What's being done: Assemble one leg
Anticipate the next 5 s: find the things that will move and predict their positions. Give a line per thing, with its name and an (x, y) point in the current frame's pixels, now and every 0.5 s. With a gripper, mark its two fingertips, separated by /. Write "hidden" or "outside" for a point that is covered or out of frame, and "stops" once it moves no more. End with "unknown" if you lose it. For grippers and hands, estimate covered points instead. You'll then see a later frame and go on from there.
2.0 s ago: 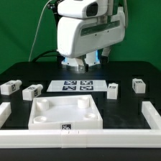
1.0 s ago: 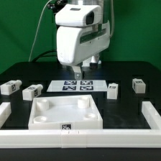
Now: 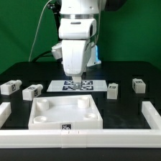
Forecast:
white square tabletop: (65, 114) (65, 114) (65, 114) (65, 114) (65, 114) (59, 114) (58, 114) (63, 114) (88, 116) (116, 118) (117, 118)
gripper: (77, 88)/(80, 80) (73, 93)/(73, 85) (72, 98)/(72, 90) (73, 108)/(74, 98) (69, 108)/(71, 99) (70, 104)/(70, 102) (70, 104)/(70, 103) (72, 104)/(72, 103) (97, 103)/(97, 103) (118, 106)/(118, 105) (119, 108)/(118, 104)

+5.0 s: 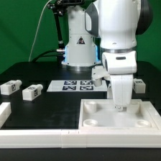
gripper: (119, 108)/(118, 104) (119, 112)/(117, 101) (119, 112)/(116, 101) (115, 92)/(117, 83) (114, 85)/(118, 77) (109, 84)/(121, 78) (114, 82)/(135, 80) (121, 80)/(143, 79) (122, 78)/(143, 78) (126, 80)/(147, 78) (127, 83)/(146, 83)

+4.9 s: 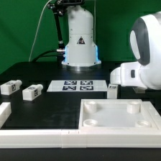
white table leg with tags: (139, 86) (139, 86) (139, 86) (138, 86) (136, 79) (135, 72) (137, 72) (139, 71) (140, 68) (145, 70) (143, 76)
gripper: (127, 82)/(147, 82) (127, 84)/(146, 84) (131, 85)/(144, 85) (133, 85)/(142, 85) (131, 77)/(140, 77) (130, 71)/(139, 71) (132, 71)/(141, 71) (134, 69)/(144, 68) (135, 65)/(145, 63) (138, 65)/(149, 64) (136, 68)/(147, 66)

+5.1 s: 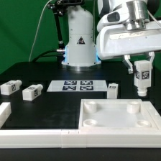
white table leg with tags: (143, 77) (143, 83) (143, 88) (146, 95) (142, 99) (145, 103) (147, 103) (145, 103) (143, 106) (142, 107) (142, 108)
gripper: (135, 71)/(146, 70) (139, 75)/(150, 74) (134, 80)/(146, 78) (137, 91)/(149, 89) (132, 93)/(144, 91) (137, 97)/(150, 95) (138, 97)/(151, 95) (136, 96)/(148, 95) (133, 100)/(145, 99) (131, 102)/(147, 100) (126, 103)/(152, 100)

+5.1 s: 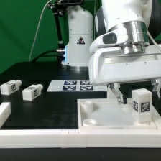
gripper: (126, 103)/(152, 100) (127, 96)/(154, 93) (129, 93)/(155, 89) (126, 96)/(151, 89) (131, 96)/(158, 89) (128, 102)/(154, 94) (136, 100)/(148, 96) (136, 99)/(149, 97) (137, 98)/(151, 100) (139, 98)/(150, 101) (130, 99)/(160, 100)

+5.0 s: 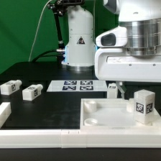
gripper: (130, 99)/(160, 100) (131, 102)/(160, 98) (135, 102)/(151, 98) (138, 101)/(151, 100) (136, 100)/(149, 102) (138, 100)/(148, 103) (132, 98)/outside (133, 102)/outside (130, 105)/(157, 101) (137, 104)/(150, 102) (138, 102)/(152, 103)

